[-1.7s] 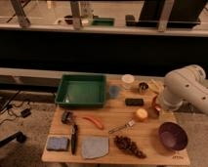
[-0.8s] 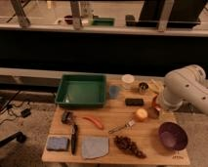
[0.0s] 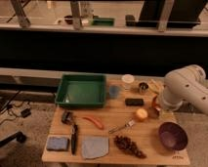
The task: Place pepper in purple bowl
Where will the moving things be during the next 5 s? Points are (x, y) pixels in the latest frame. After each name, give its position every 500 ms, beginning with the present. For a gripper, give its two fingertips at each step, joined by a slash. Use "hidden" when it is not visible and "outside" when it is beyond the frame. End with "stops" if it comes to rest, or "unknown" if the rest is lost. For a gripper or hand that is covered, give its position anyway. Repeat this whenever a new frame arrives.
robot's right gripper: (162, 120)/(157, 101) (162, 120)/(157, 101) (162, 120)/(157, 101) (162, 120)/(157, 101) (156, 122)/(151, 103) (133, 127)/(126, 108) (131, 128)/(123, 108) (129, 128)/(121, 109) (112, 128)/(103, 109) (100, 130)/(92, 112) (95, 131)/(88, 114)

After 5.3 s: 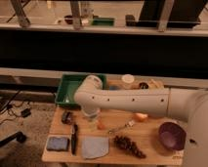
robot's right gripper: (93, 130)/(86, 113) (92, 129)/(87, 112) (94, 128)/(90, 111) (95, 128)/(90, 111) (94, 130)/(90, 114) (96, 133)/(93, 116) (94, 132)/(90, 116) (97, 132)/(93, 116) stops

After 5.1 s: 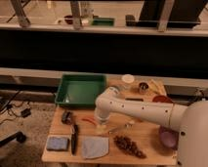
red chili pepper: (94, 123) (93, 124) (92, 128) (91, 128) (94, 124) (101, 118) (113, 115) (130, 113) (134, 113) (139, 114) (143, 116)
robot's right gripper: (97, 133)/(94, 117) (96, 132)/(93, 120) (94, 128)/(93, 123) (94, 126)/(93, 122) (96, 122)/(95, 117) (102, 116)/(101, 111) (119, 114)/(118, 108) (138, 113)/(138, 107) (138, 113)/(137, 107) (141, 113)/(141, 108) (151, 115)/(152, 109)

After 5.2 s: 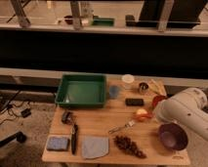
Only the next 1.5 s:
red chili pepper: (145, 116) (151, 119) (158, 121) (163, 123)
robot's right gripper: (153, 117)/(155, 111) (159, 121)/(161, 116) (167, 124)/(169, 119) (172, 127)/(174, 122)

